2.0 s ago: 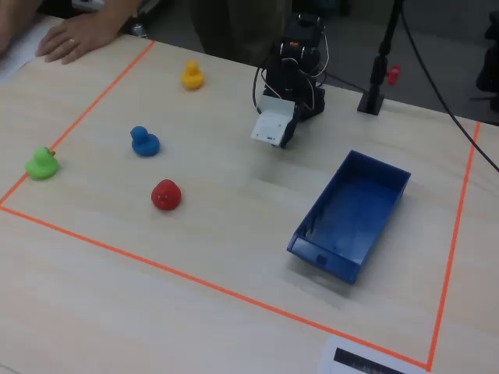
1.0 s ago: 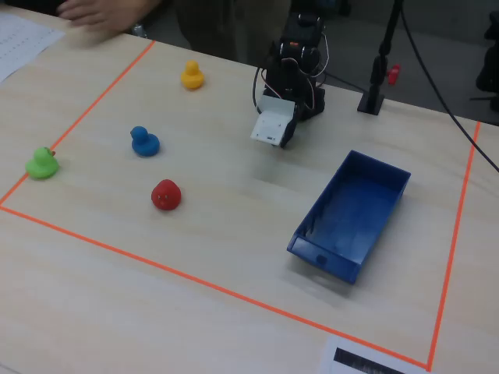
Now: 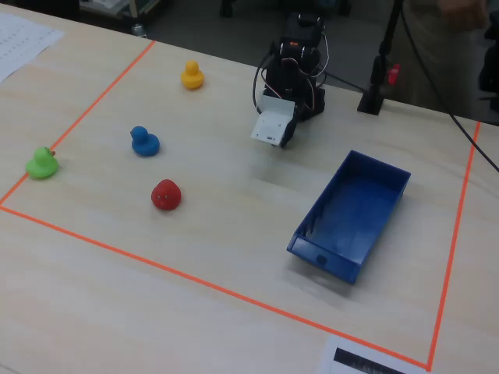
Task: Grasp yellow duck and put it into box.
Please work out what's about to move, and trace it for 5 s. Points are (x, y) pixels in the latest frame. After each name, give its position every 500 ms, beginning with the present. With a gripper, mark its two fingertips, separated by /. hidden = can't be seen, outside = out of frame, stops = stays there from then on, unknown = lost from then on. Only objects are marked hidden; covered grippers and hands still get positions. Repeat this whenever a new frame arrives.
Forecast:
gripper: (276, 146)/(278, 147) (276, 146)/(278, 147) (276, 146)/(278, 147) (274, 146)/(276, 147) (273, 147)/(274, 148) (261, 150)/(261, 150) (225, 130)/(236, 136) (157, 91)/(157, 102) (161, 44)/(146, 56) (184, 32)/(163, 43) (205, 47)/(183, 61)

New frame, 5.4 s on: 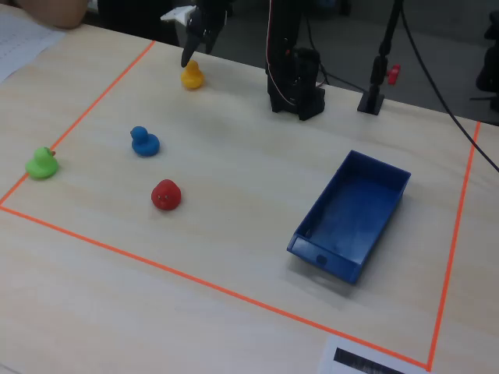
yellow rubber duck: (193, 76) (193, 76) (195, 68) (213, 74) (231, 79) (304, 103) (351, 129) (359, 177) (360, 209) stops
gripper: (207, 55)/(185, 70) (199, 63)/(186, 76) (197, 62)/(196, 63) (185, 52)/(184, 54) (228, 75)/(230, 76) (300, 103)/(303, 104) (343, 125)/(347, 125) (356, 179)/(360, 179) (351, 206)/(365, 209) (346, 204)/(365, 206) (287, 143)/(287, 143)

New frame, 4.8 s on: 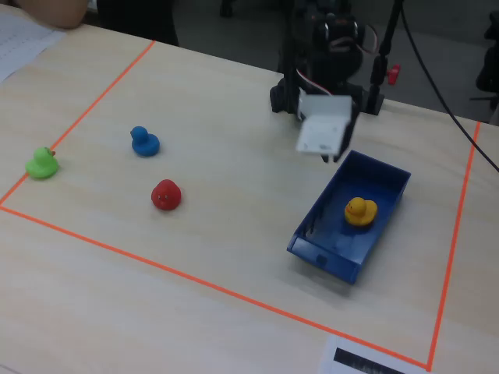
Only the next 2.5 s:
gripper: (328, 166)/(328, 166) (271, 130)/(271, 130) (278, 141)/(278, 141) (278, 146)/(278, 146) stops

